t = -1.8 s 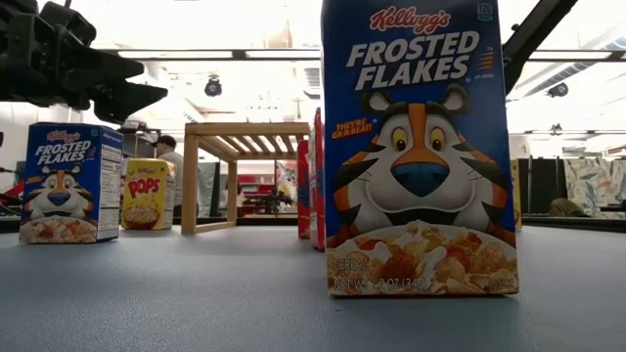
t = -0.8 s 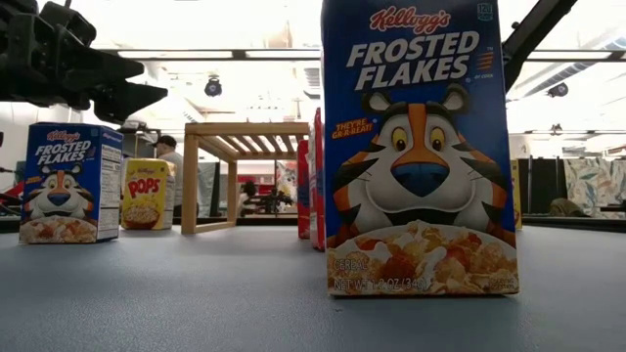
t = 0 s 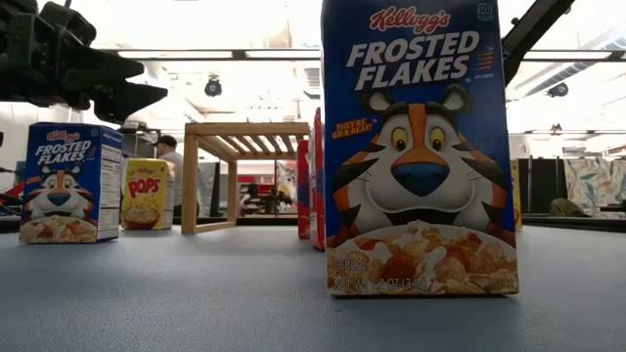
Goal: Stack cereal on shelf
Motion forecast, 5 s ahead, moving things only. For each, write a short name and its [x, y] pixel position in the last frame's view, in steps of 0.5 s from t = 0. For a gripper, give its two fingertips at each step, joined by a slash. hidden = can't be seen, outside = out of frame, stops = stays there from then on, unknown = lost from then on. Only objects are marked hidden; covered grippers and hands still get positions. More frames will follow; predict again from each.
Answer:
robot's right gripper: [363, 107]/[362, 111] [364, 110]/[363, 113] [364, 111]/[363, 115] [364, 111]/[363, 115] [364, 112]/[364, 116] [364, 111]/[364, 118] [366, 108]/[366, 117] [387, 99]/[386, 108] [411, 82]/[411, 94] [435, 37]/[427, 55] [421, 28]/[411, 51]

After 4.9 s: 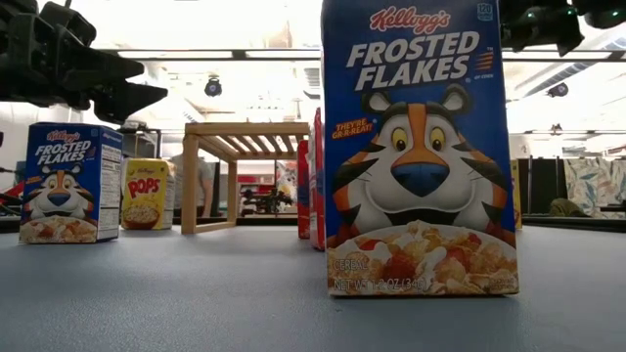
robot's right gripper: [429, 26]/[417, 49] [383, 17]/[380, 42] [359, 6]/[353, 31] [355, 12]/[351, 36] [355, 11]/[351, 35] [356, 5]/[350, 29] [354, 9]/[349, 34] [353, 12]/[349, 36] [353, 31]/[349, 56] [354, 37]/[350, 60] [354, 36]/[350, 61]

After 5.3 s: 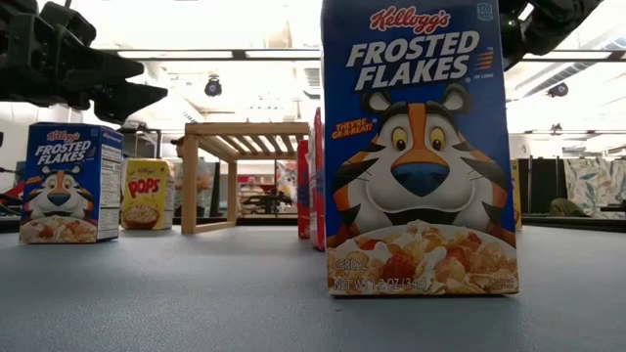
robot's right gripper: [354, 35]/[350, 61] [354, 35]/[350, 61] [354, 42]/[351, 68] [354, 44]/[352, 73] [367, 25]/[360, 54] [425, 17]/[412, 42] [453, 18]/[421, 50] outside/[401, 22] [438, 11]/[404, 30] [417, 34]/[393, 48] [436, 5]/[413, 24]

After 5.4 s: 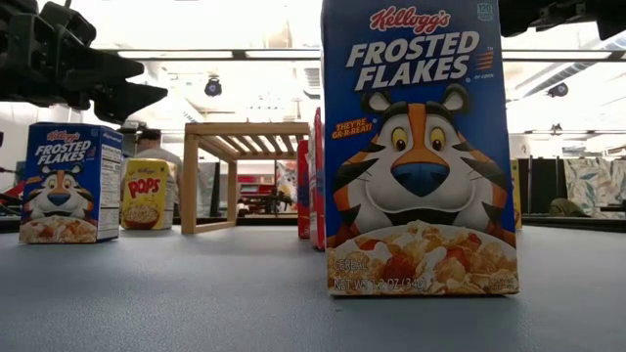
robot's left gripper: [166, 94]/[144, 74] [166, 79]/[142, 49] [155, 11]/outside outside outside [179, 53]/[169, 18] [191, 11]/outside [216, 15]/outside outside [280, 36]/[293, 0] [311, 9]/outside
robot's right gripper: outside/[415, 20] outside/[415, 19] outside/[415, 18] outside/[415, 17] outside/[417, 13] outside/[417, 13] outside/[416, 13] outside/[417, 13] outside/[417, 12] outside/[418, 5] outside/[418, 4]

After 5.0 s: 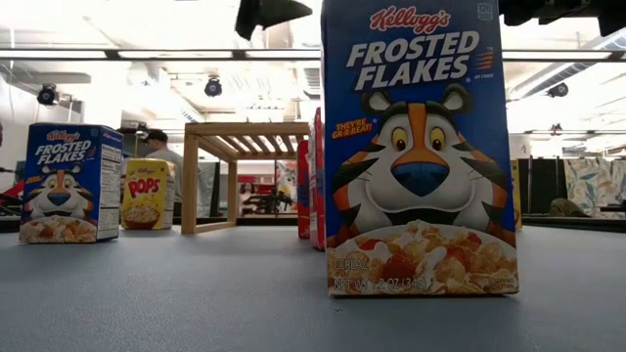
robot's left gripper: [311, 9]/outside [324, 2]/outside [300, 8]/outside [260, 9]/outside [257, 17]/outside [224, 6]/outside [231, 25]/outside [237, 32]/outside [211, 45]/[221, 11] [148, 79]/[153, 53] [119, 100]/[112, 81]
robot's right gripper: outside/[418, 4] outside/[421, 1] outside outside outside outside outside outside outside outside outside

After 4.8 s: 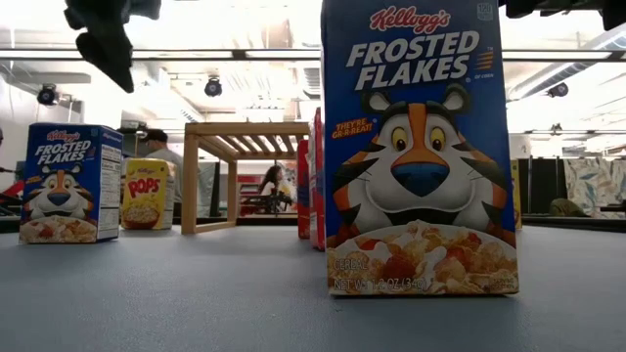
robot's left gripper: [129, 92]/[125, 70] [110, 112]/[97, 99] [107, 73]/[96, 60] [116, 66]/[107, 60] [108, 73]/[101, 62] [109, 80]/[99, 74] [112, 86]/[100, 82] [110, 97]/[95, 93] [101, 108]/[82, 95] [95, 135]/[72, 127] [86, 155]/[60, 149]
robot's right gripper: outside outside outside/[418, 5] outside/[418, 1] outside outside outside stops

